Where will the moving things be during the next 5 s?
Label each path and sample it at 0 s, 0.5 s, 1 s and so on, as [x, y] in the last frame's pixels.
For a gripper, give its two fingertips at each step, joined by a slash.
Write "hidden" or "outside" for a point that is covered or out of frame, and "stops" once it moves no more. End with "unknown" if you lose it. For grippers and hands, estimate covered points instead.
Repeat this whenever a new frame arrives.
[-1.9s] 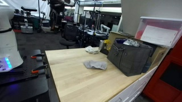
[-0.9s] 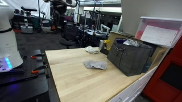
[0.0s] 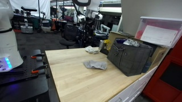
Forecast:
grey towel: [96, 65] [96, 65] [96, 65] [96, 65] [96, 65] [96, 64] [97, 63] [98, 60] [95, 63] stops
gripper: [89, 40]/[86, 35] [100, 48]/[97, 44] [104, 56]/[101, 51] [101, 64]/[99, 59] [99, 70]/[98, 64] [98, 67]/[98, 64] [101, 60]/[101, 60] [101, 55]/[101, 55] [99, 48]/[98, 48] [98, 46]/[97, 45] [96, 53]/[93, 50]

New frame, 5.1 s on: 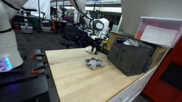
grey towel: [95, 63] [95, 63] [95, 63] [92, 60] [89, 58] [88, 57] [88, 57] [88, 57] [88, 57] [88, 57] [89, 58]
gripper: [96, 54]/[92, 51] [94, 58]/[92, 56] [94, 59]/[94, 58] [94, 48]/[94, 48] [89, 42]/[89, 42] [93, 41]/[90, 41] [101, 48]/[97, 46] [97, 56]/[93, 52] [90, 61]/[88, 56] [89, 63]/[87, 59] [90, 62]/[89, 61]

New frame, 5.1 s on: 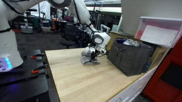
grey towel: [89, 58] [90, 62] [90, 66] [91, 69] stops
gripper: [90, 62]/[90, 62] [92, 68]/[91, 68] [93, 74]/[92, 72] [96, 66]/[95, 62] [91, 64]/[93, 60] [89, 67]/[92, 64] [94, 65]/[94, 65] [96, 60]/[96, 60] [94, 64]/[95, 62] [90, 66]/[91, 64] [92, 64]/[92, 64]

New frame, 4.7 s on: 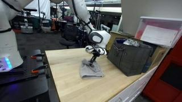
grey towel: [91, 69] [91, 68] [92, 65] stops
gripper: [90, 65]/[91, 65] [94, 59]/[94, 59] [94, 45]/[94, 45] [94, 41]/[92, 39] [103, 47]/[100, 44] [103, 58]/[101, 53] [101, 63]/[99, 58] [103, 67]/[100, 62] [104, 69]/[101, 64] [104, 70]/[101, 65] [104, 70]/[100, 65]

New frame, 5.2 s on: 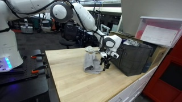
grey towel: [92, 64] [92, 64] [92, 64] [92, 64] [92, 64] [91, 64] [91, 64] [91, 63] [91, 64] [89, 63] [86, 63]
gripper: [104, 71]/[101, 65] [102, 71]/[99, 66] [102, 72]/[100, 69] [102, 70]/[102, 70] [102, 69]/[101, 68] [97, 67]/[97, 67] [95, 66]/[95, 66] [94, 65]/[94, 65] [88, 63]/[88, 62] [77, 58]/[77, 58] [68, 57]/[68, 57]

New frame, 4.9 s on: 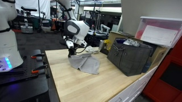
grey towel: [86, 63] [84, 63] [82, 63] [80, 64] stops
gripper: [69, 57]/[69, 57] [62, 57]/[62, 57] [59, 56]/[59, 56] [63, 57]/[60, 54] [79, 56]/[74, 51] [85, 57]/[81, 52] [87, 56]/[83, 51] [86, 56]/[82, 51] [85, 57]/[80, 53] [84, 58]/[79, 54] [83, 58]/[78, 53]

